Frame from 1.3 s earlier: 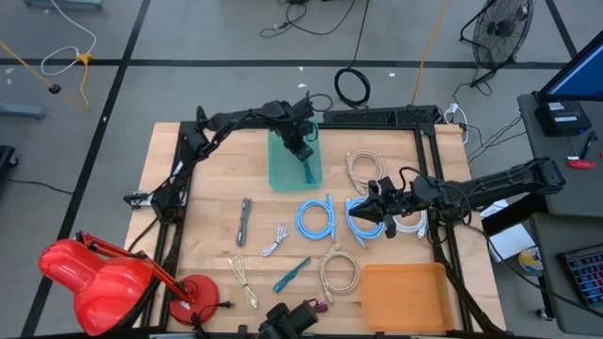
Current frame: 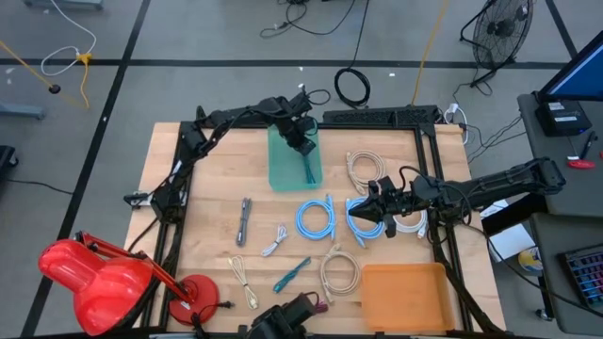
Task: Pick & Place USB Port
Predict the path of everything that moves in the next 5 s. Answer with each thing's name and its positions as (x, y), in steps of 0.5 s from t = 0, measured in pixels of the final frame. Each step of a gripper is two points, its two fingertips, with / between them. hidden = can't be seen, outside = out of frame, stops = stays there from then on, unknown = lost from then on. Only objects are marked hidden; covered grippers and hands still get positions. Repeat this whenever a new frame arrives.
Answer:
robot's left gripper: (307, 153)/(307, 153) (314, 139)/(314, 139) (317, 183)/(317, 183) (302, 209)/(302, 209) (294, 223)/(294, 223) (283, 231)/(283, 231) (262, 214)/(263, 214) (262, 198)/(262, 198) stops
robot's right gripper: (349, 211)/(349, 211) (349, 211)/(349, 211) (349, 212)/(349, 212) (349, 214)/(349, 214) (348, 208)/(348, 208) (347, 208)/(347, 208) (345, 205)/(345, 205) (337, 188)/(337, 188) (340, 211)/(340, 211) (366, 213)/(366, 213) (370, 197)/(370, 197)

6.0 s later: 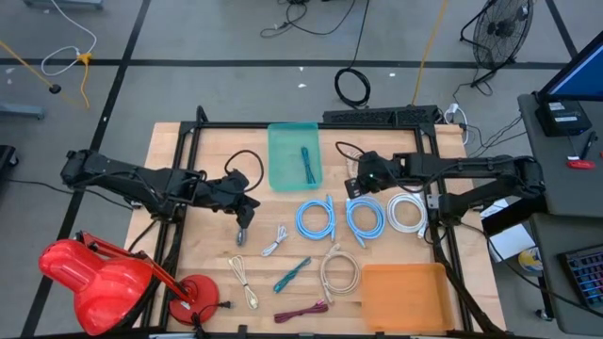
blue coiled cable: (365, 219) (365, 219) (365, 219) (365, 219) (367, 219) (372, 224) (383, 254) (393, 283) (398, 287) (397, 290) (395, 292)
robot's left gripper: (260, 204)/(260, 205) (260, 204)/(260, 205) (260, 203)/(260, 203) (260, 202)/(261, 202) (259, 207)/(259, 208) (258, 207)/(259, 208) (258, 207)/(259, 208) (258, 211)/(258, 212) (257, 215)/(258, 216) stops
robot's right gripper: (354, 184)/(354, 184) (353, 188)/(353, 188) (348, 214)/(354, 213) (346, 223)/(355, 221) (345, 225)/(351, 223) (352, 221)/(355, 220) (354, 245)/(357, 244) (376, 299)/(380, 299) (380, 296)/(383, 296) (376, 300)/(378, 300) (375, 300)/(380, 299)

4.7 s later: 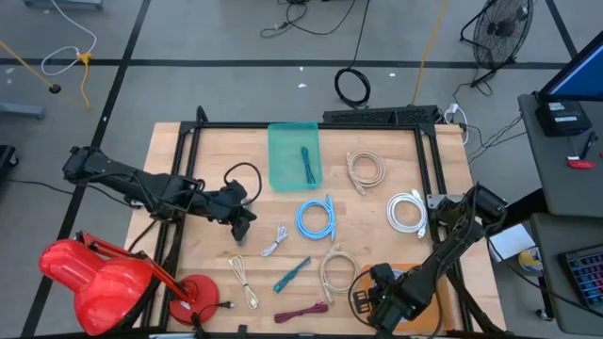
robot's right gripper: (376, 300)/(379, 299) (375, 300)/(382, 298) (377, 298)/(385, 295) (386, 295)/(386, 295) (392, 316)/(392, 316) (391, 320)/(391, 320) (388, 314)/(388, 314) (379, 313)/(379, 313) (372, 299)/(372, 299) (346, 239)/(347, 239) (335, 206)/(344, 203)

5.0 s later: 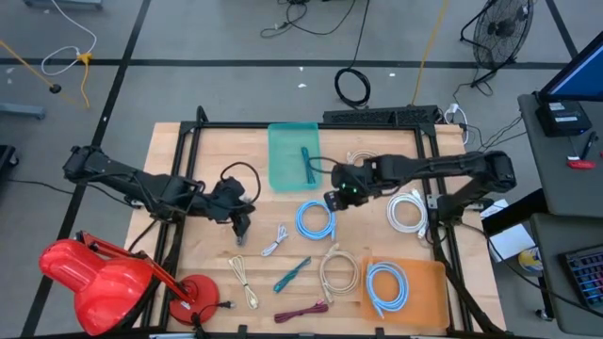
gray bundled USB cable: (244, 222) (244, 222) (249, 224) (250, 224) (252, 226) (271, 189) (286, 166) (295, 164) (299, 164) (310, 167) (310, 167)
teal bundled USB cable: (308, 165) (308, 165) (308, 165) (308, 165) (308, 165) (308, 165) (308, 165) (308, 165) (311, 165) (322, 166) (322, 166)
translucent green tray: (295, 156) (295, 156) (295, 156) (295, 156) (295, 156) (295, 156) (295, 156) (295, 156) (298, 157) (311, 158) (311, 158)
robot's left gripper: (255, 208)/(256, 209) (237, 212)/(239, 214) (240, 222)/(252, 230) (242, 221)/(255, 227) (249, 223)/(251, 224) (274, 195)/(274, 195) (287, 156)/(287, 156) (296, 166)/(296, 166) (297, 165)/(297, 165) (309, 167)/(310, 167) (308, 170)/(312, 170)
robot's right gripper: (335, 206)/(344, 203) (333, 212)/(343, 208) (348, 236)/(357, 229) (357, 237)/(365, 228) stops

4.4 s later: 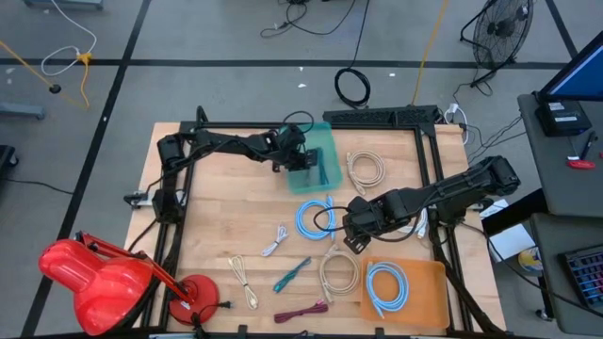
robot's left gripper: (308, 168)/(308, 168) (309, 170)/(311, 169) (305, 161)/(310, 161) (273, 162)/(273, 162) (261, 176)/(261, 176) (246, 186)/(246, 187) (239, 192)/(239, 192) (238, 193)/(238, 194) stops
robot's right gripper: (358, 234)/(366, 226) (358, 234)/(366, 226) (359, 233)/(367, 225) (335, 200)/(336, 200) (323, 176)/(323, 176) (320, 171)/(320, 171) (320, 158)/(320, 158) (317, 167)/(317, 167) (311, 174)/(311, 174) (303, 170)/(303, 170) (315, 155)/(315, 155)

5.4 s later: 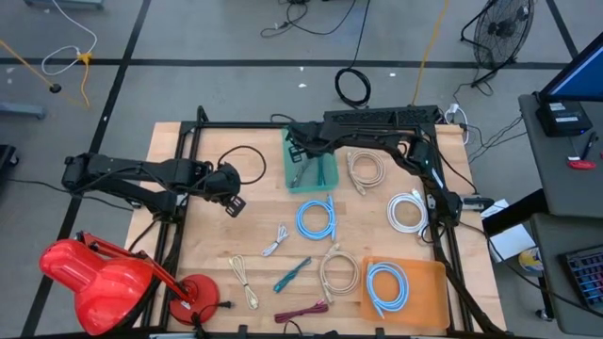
robot's right gripper: (312, 149)/(312, 149) (310, 152)/(310, 152) (305, 153)/(305, 153) (308, 161)/(308, 161) (311, 159)/(311, 159) (315, 154)/(315, 154) (314, 158)/(314, 158) (305, 155)/(305, 155) (295, 159)/(295, 159) (293, 159)/(293, 159) (288, 153)/(288, 153)

